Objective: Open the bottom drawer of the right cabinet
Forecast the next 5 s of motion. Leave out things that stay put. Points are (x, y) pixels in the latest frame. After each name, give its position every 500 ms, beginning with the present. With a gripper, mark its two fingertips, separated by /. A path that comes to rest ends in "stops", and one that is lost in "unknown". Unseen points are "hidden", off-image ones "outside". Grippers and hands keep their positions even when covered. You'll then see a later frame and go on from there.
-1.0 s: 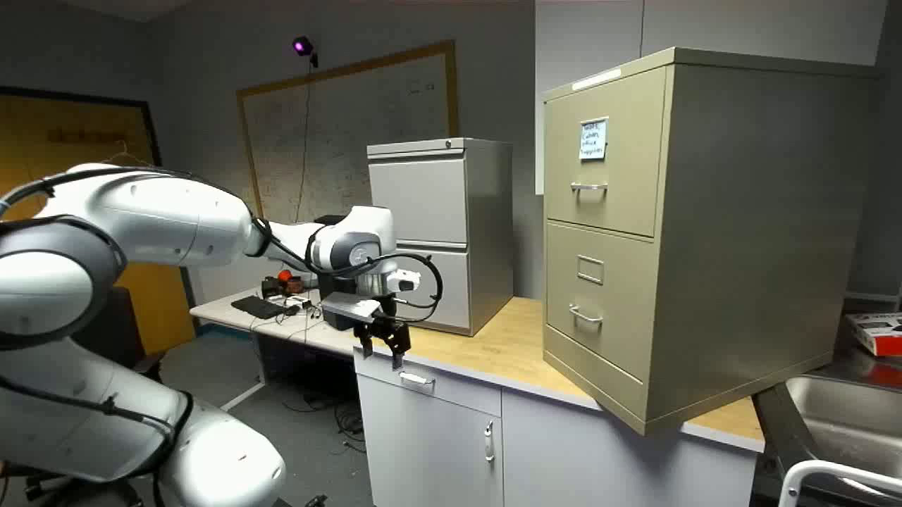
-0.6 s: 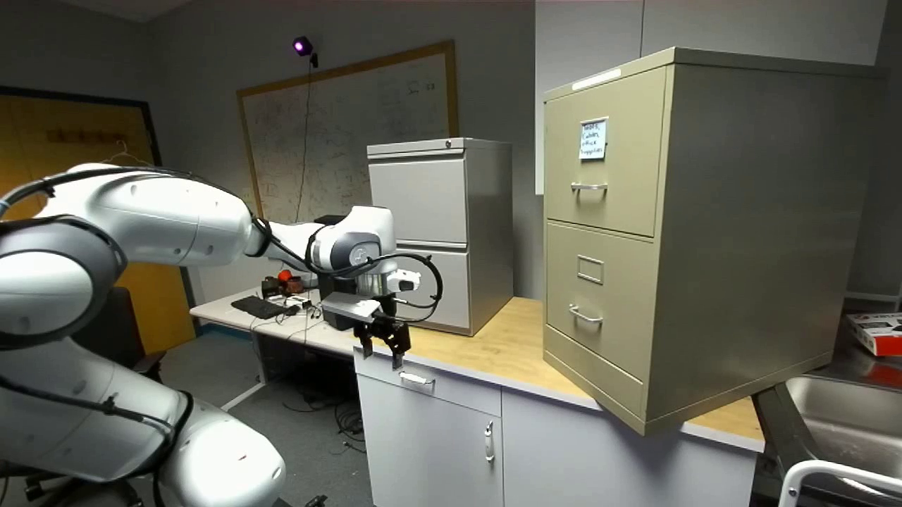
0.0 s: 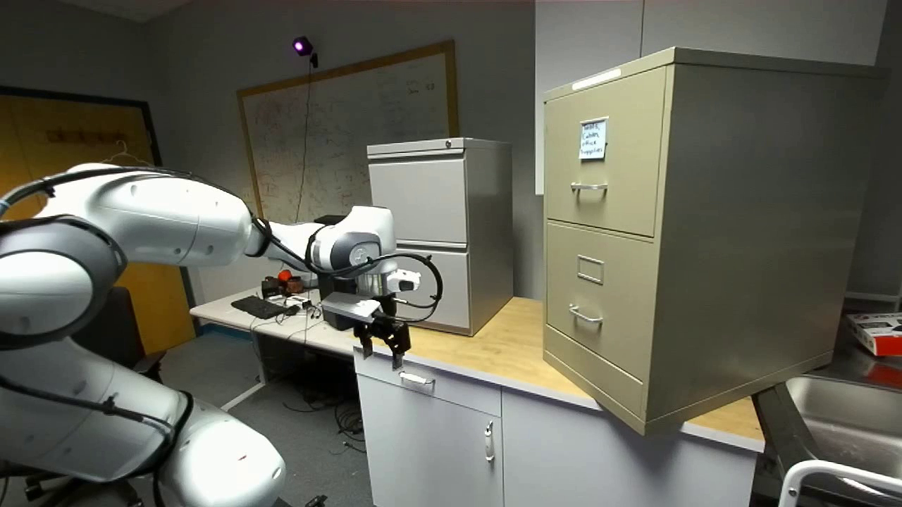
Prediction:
gripper: (397, 367)/(370, 356) (414, 359)/(389, 347) (456, 346)/(434, 327) (495, 336)/(472, 314) (525, 324)/(501, 299) (558, 330)/(537, 300) (591, 341)/(575, 307) (601, 338)/(588, 304) (593, 347)/(586, 322) (589, 331)/(586, 322) (582, 327)/(581, 325)

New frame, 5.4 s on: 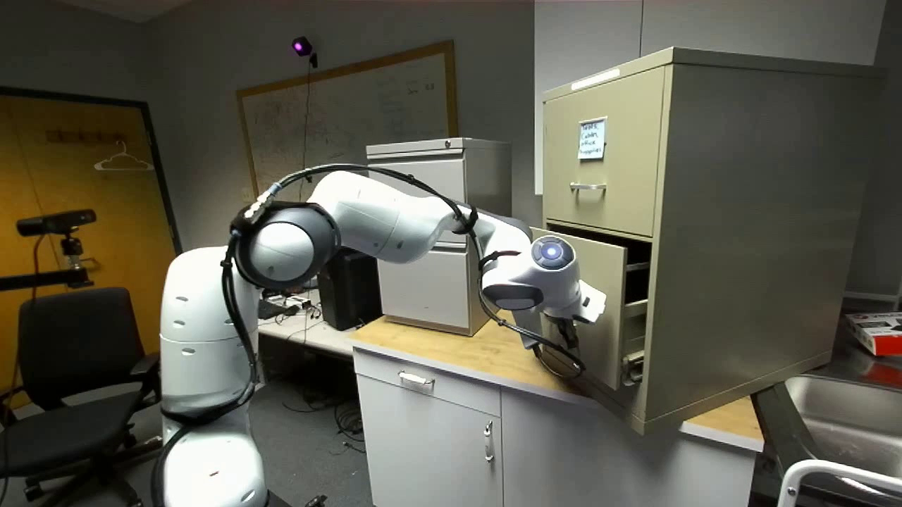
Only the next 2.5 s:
beige metal file drawer: (588, 308) (570, 314) (552, 320) (541, 324) (534, 327) (530, 328)
gripper: (564, 332)/(564, 331) (534, 340)/(533, 339) (500, 349)/(500, 348) (474, 359)/(473, 354) (463, 367)/(456, 341) (456, 360)/(446, 329)

